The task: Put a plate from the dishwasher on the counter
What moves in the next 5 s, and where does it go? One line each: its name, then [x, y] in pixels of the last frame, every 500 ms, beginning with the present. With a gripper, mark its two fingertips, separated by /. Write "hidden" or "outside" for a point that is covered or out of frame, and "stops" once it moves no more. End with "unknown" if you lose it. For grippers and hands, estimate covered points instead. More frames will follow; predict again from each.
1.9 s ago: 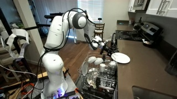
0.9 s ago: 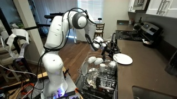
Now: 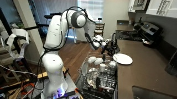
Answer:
gripper: [120, 51]/[116, 56] [119, 50]/[115, 55] [118, 48]/[114, 53] [115, 46]/[112, 51] [113, 44]/[109, 48] [110, 44]/[106, 48] [109, 44]/[105, 48] [109, 44]/[105, 48] [104, 44]/[100, 47] [104, 45]/[99, 47] [103, 49]/[98, 51]

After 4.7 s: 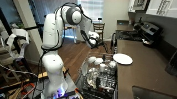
gripper: [104, 47]/[99, 49] [103, 50]/[98, 51] [103, 52]/[98, 53] [103, 51]/[98, 52] [103, 51]/[98, 52] [104, 50]/[99, 52] [104, 51]/[98, 51] [103, 55]/[98, 53] [103, 56]/[99, 53] [105, 56]/[100, 53] [107, 55]/[102, 53]

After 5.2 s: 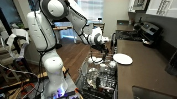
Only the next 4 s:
white plate: [123, 59] [123, 59] [123, 59] [123, 59] [123, 59] [124, 59] [125, 59] [126, 60] [127, 60]
gripper: [107, 55]/[102, 53] [108, 55]/[103, 53] [110, 56]/[104, 54] [112, 57]/[106, 54] [112, 58]/[107, 55] [113, 58]/[108, 56] [114, 59]/[109, 56] [115, 59]/[109, 56] [116, 59]/[110, 56]

